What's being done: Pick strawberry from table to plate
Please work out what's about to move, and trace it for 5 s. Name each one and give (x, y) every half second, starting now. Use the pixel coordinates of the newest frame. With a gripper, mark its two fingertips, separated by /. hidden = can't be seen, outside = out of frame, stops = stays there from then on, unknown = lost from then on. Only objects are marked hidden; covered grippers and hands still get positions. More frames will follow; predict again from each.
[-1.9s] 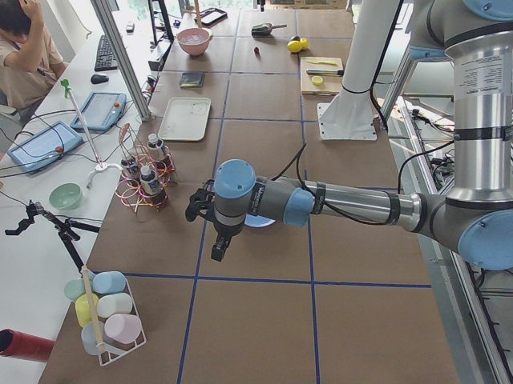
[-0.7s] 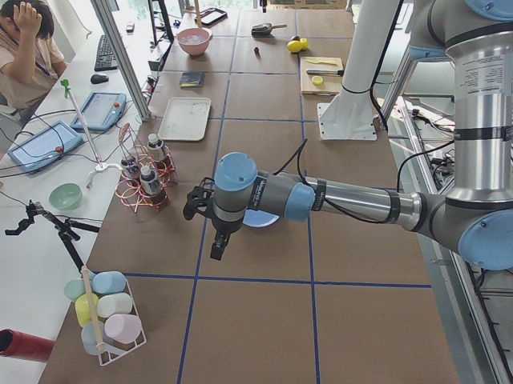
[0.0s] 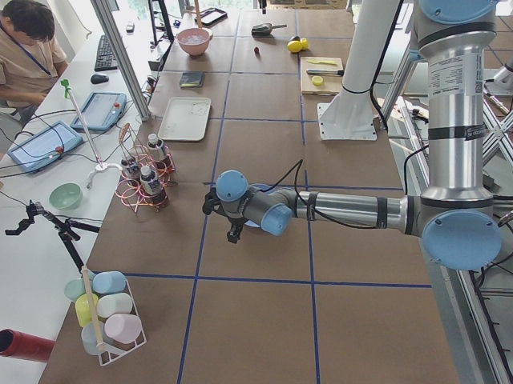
blue plate: (259, 206) (259, 206) (257, 193) (254, 169) (250, 145) (255, 131) (262, 120) (266, 114) stops
robot's left gripper: (238, 238)/(247, 215) (247, 238)/(254, 217) (249, 235)/(254, 221) (251, 224)/(251, 223) (243, 181)/(243, 180) (255, 135)/(255, 134) (267, 129)/(267, 128) (269, 130)/(268, 129) (268, 130)/(267, 119) (268, 126)/(267, 114) (266, 126)/(265, 114)
robot's right gripper: (264, 16)/(261, 11) (264, 16)/(261, 12) (264, 17)/(261, 12) (264, 17)/(261, 12) (264, 17)/(261, 12) (264, 17)/(261, 13) (264, 17)/(261, 13) (264, 17)/(260, 13) (263, 20)/(260, 16) (260, 40)/(259, 34) (256, 51)/(254, 45)

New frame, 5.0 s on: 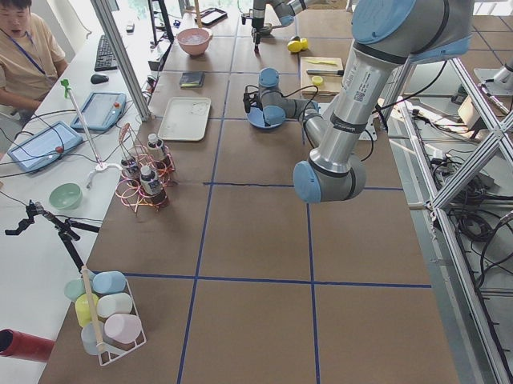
robot's left gripper: (266, 126)/(265, 114) (266, 127)/(265, 115) (266, 127)/(265, 114) (266, 126)/(265, 114) (266, 123)/(265, 110) (267, 126)/(266, 111) (262, 128)/(260, 112) (261, 128)/(260, 112) (261, 129)/(260, 112) (261, 132)/(260, 116) (257, 157)/(261, 141)
robot's right gripper: (256, 51)/(254, 45) (256, 54)/(254, 48) (256, 54)/(255, 50) (256, 55)/(256, 53) (259, 72)/(259, 71) (265, 101)/(266, 100) (263, 115)/(265, 113) (261, 118)/(263, 116) (261, 118)/(263, 115) (262, 110)/(268, 104) (258, 72)/(263, 67)

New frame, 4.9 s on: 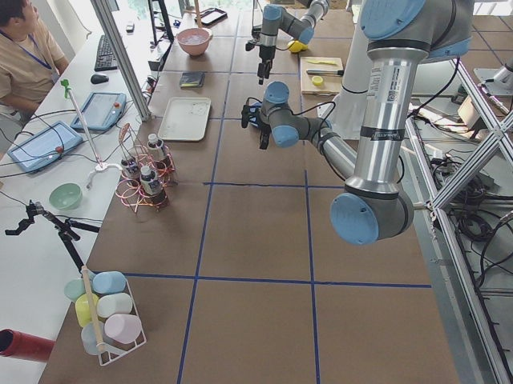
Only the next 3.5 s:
robot's left gripper: (261, 149)/(262, 132) (242, 180)/(251, 165) (219, 230)/(235, 211) (229, 274)/(242, 247) (242, 276)/(248, 247) (238, 274)/(246, 245) (235, 270)/(244, 242) (236, 270)/(245, 242)
robot's right gripper: (260, 85)/(265, 79) (252, 46)/(255, 41) (252, 21)/(252, 16) (257, 10)/(255, 5) stops

